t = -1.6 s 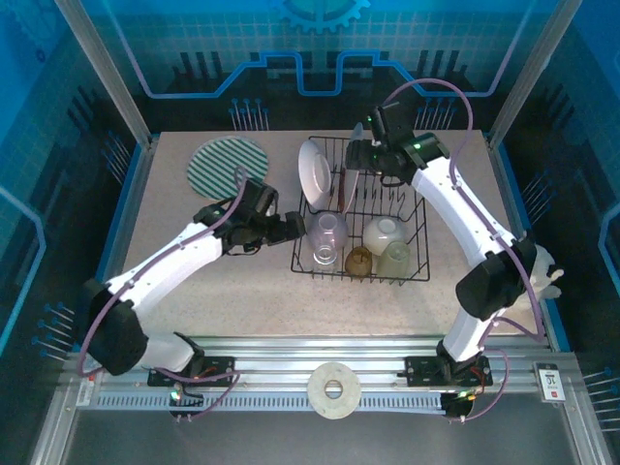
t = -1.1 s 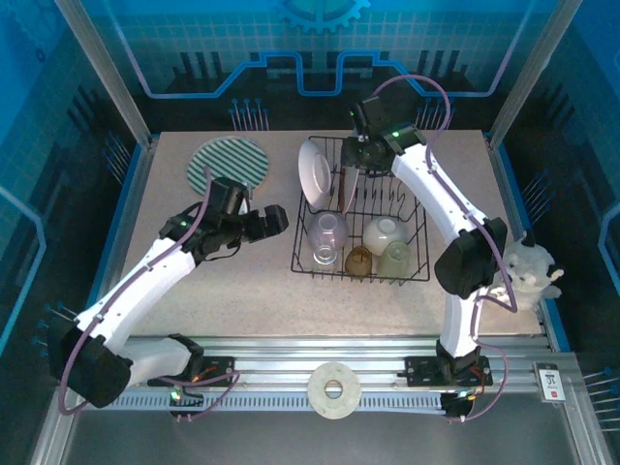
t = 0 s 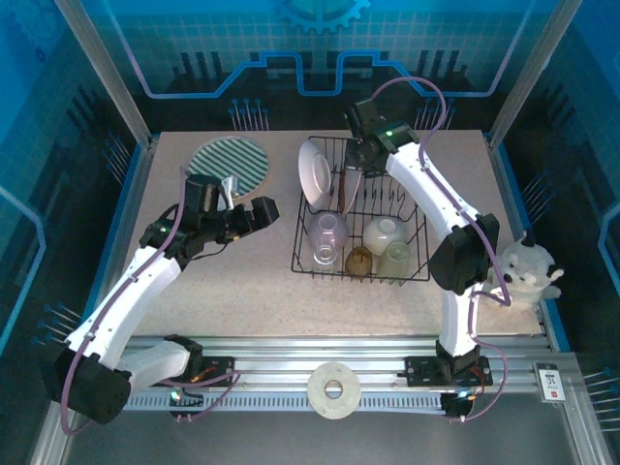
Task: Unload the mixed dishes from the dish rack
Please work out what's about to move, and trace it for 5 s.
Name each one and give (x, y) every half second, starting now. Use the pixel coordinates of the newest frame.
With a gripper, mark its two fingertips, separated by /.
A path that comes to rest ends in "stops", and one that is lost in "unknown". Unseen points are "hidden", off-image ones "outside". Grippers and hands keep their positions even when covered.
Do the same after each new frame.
large plate with blue, pink and brown rim: (352, 169) (355, 171) (358, 173) (361, 175) (354, 179) (346, 183) (344, 185) (331, 177) (274, 139) (220, 138) (215, 146)
robot's left gripper: (248, 224)/(276, 212) (250, 224)/(277, 212) (259, 225)/(284, 213) (287, 212)/(304, 199) (301, 208)/(310, 197) (305, 197)/(306, 194) (305, 195)/(306, 193) (302, 191)/(302, 190) (233, 150)/(233, 149) (198, 163)/(198, 162) (193, 165)/(193, 164)
robot's right gripper: (361, 161)/(362, 161) (370, 155)/(371, 155) (401, 144)/(402, 144) (400, 176)/(401, 177) (389, 186)/(389, 187) (389, 188)/(390, 189) (384, 178)/(390, 195) (390, 176)/(401, 196) (395, 183)/(411, 199) (384, 196)/(404, 208) (380, 202)/(401, 214)

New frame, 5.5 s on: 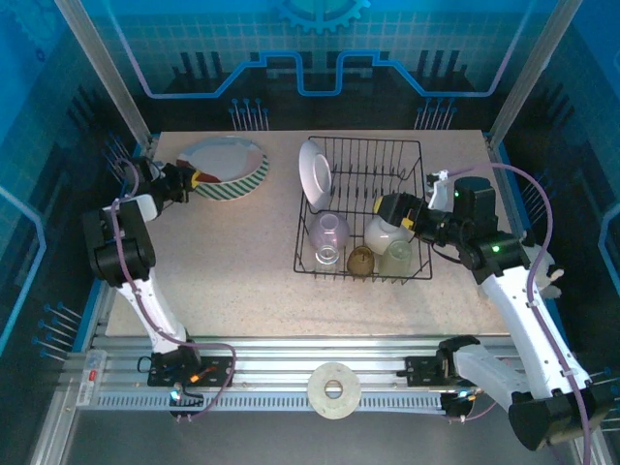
large plate with blue, pink and brown rim: (221, 161) (229, 161) (229, 163) (230, 166) stops
robot's left gripper: (199, 173)/(199, 172) (207, 174)/(207, 173) (207, 182)/(208, 168) (202, 177)/(208, 154) (203, 194)/(212, 168) (201, 191)/(211, 163) (194, 195)/(209, 167) (239, 214)/(263, 199) (236, 234)/(263, 221) stops
robot's right gripper: (378, 206)/(399, 218) (374, 208)/(396, 219) (374, 209)/(397, 221) (376, 210)/(399, 221) (379, 213)/(403, 224) (371, 221)/(402, 229) (336, 197)/(373, 196) (290, 172)/(326, 169) (296, 182)/(329, 179) (307, 183)/(333, 180) (323, 165)/(341, 165)

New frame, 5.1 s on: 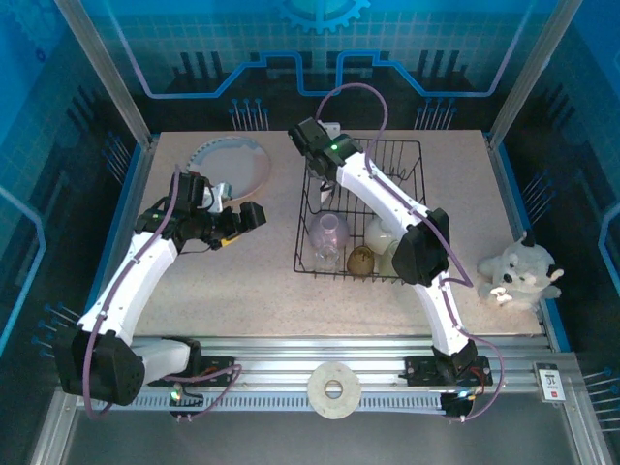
small white patterned plate: (324, 172) (324, 172) (325, 172) (329, 171) (327, 171) (325, 172) (327, 172) (329, 172) (332, 172) (337, 171) (342, 171)
black wire dish rack: (363, 208) (364, 208) (364, 208) (366, 208) (369, 208) (369, 208) (369, 208) (369, 208) (369, 208) (374, 208) (380, 208)
lilac bowl: (328, 232) (329, 231) (329, 231) (331, 230) (334, 229) (335, 229) (335, 229) (335, 229) (335, 229) (339, 230) (344, 231)
clear glass: (327, 258) (327, 258) (327, 258) (329, 256) (331, 255) (331, 255) (331, 255) (331, 255) (331, 255) (337, 256) (344, 257)
amber glass: (360, 262) (360, 262) (360, 262) (362, 261) (365, 261) (365, 261) (365, 261) (365, 261) (365, 261) (371, 261) (378, 261)
white bowl: (386, 234) (386, 234) (386, 234) (388, 234) (392, 234) (392, 234) (392, 234) (392, 234) (392, 234) (396, 234) (402, 233)
robot's left gripper: (239, 235)/(265, 221) (243, 237)/(268, 223) (244, 236)/(268, 221) (244, 236)/(269, 221) (246, 234)/(269, 218) (246, 233)/(270, 218) (247, 237)/(270, 221) (248, 240)/(271, 224) (249, 240)/(272, 224) (250, 240)/(273, 223) (255, 231)/(275, 216)
robot's right gripper: (324, 165)/(339, 165) (324, 167)/(330, 167) (326, 166)/(327, 166) (330, 165)/(330, 165) (345, 157)/(346, 157) (323, 154)/(356, 155) (310, 173)/(343, 171) (323, 172)/(347, 171) (334, 167)/(346, 167) (338, 170)/(343, 171) (346, 169)/(349, 170)

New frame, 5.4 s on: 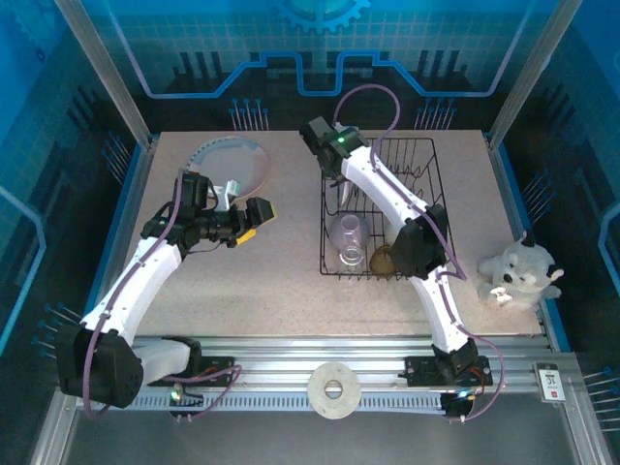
small white patterned plate: (347, 171) (344, 172) (343, 172) (341, 172) (346, 169) (349, 167) (355, 169) (375, 180) (365, 183) (357, 183) (351, 177)
robot's left gripper: (256, 231)/(276, 215) (256, 233)/(277, 217) (256, 235)/(277, 220) (255, 237)/(276, 222) (255, 240)/(276, 223) (255, 238)/(275, 222) (264, 233)/(282, 217) (295, 228)/(312, 213) (319, 213)/(333, 199) (331, 199)/(336, 193) (331, 191)/(332, 190)
robot's right gripper: (348, 170)/(351, 170) (345, 173)/(347, 173) (344, 174)/(346, 173) (344, 170)/(346, 170) (353, 165)/(355, 165) (361, 160)/(363, 160) (371, 165)/(372, 165) (401, 183)/(402, 183) (394, 190)/(395, 191) (386, 191)/(387, 192) (386, 188)/(387, 189)

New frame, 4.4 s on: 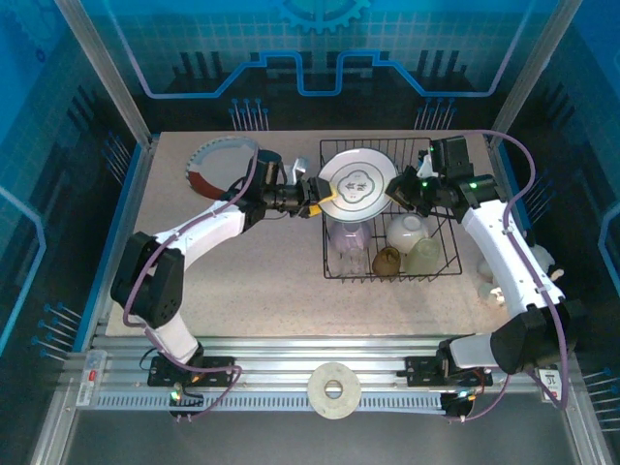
small white patterned plate: (357, 185) (356, 179) (340, 170) (277, 139) (239, 147) (227, 152) (228, 156) (229, 160) stops
robot's left gripper: (329, 203)/(336, 195) (332, 192)/(333, 191) (318, 183)/(319, 182) (261, 158)/(261, 157) (226, 163)/(226, 162) (214, 168)/(215, 166) (214, 174)/(215, 173) (213, 177)/(216, 167) (209, 186)/(219, 165) (199, 190)/(214, 165) (188, 184)/(206, 157)
robot's right gripper: (387, 192)/(388, 193) (387, 189)/(388, 190) (372, 170)/(395, 192) (371, 178)/(398, 194) (359, 193)/(389, 202) (356, 208)/(388, 214) (356, 217)/(389, 222) (356, 218)/(389, 222) (358, 217)/(392, 221) (366, 220)/(401, 223) (377, 225)/(413, 227)

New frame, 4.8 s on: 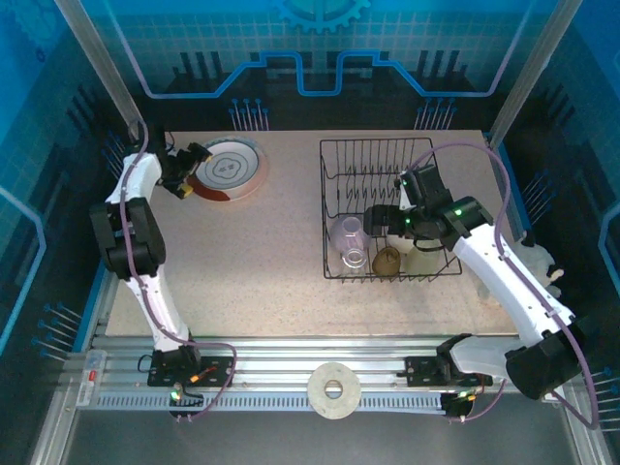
pale green tumbler: (422, 258) (422, 258) (422, 258) (422, 258) (422, 258) (424, 255) (407, 223) (369, 213) (352, 212) (347, 209) (342, 205)
robot's left gripper: (191, 187)/(208, 161) (205, 182)/(224, 156) (266, 216)/(285, 201) (290, 245)/(308, 235) (292, 239)/(309, 226) (295, 235)/(310, 221) (300, 228)/(313, 215) (316, 223)/(323, 209) (332, 215)/(332, 203) (331, 208)/(329, 202) (326, 205)/(326, 204)
robot's right gripper: (371, 223)/(406, 225) (407, 228)/(443, 236) (417, 244)/(450, 251) (414, 247)/(443, 251) (414, 251)/(439, 255) (418, 247)/(440, 251) (416, 213)/(439, 219) (377, 203)/(392, 211) (363, 202)/(374, 212) (356, 199)/(365, 209) (350, 192)/(359, 209)

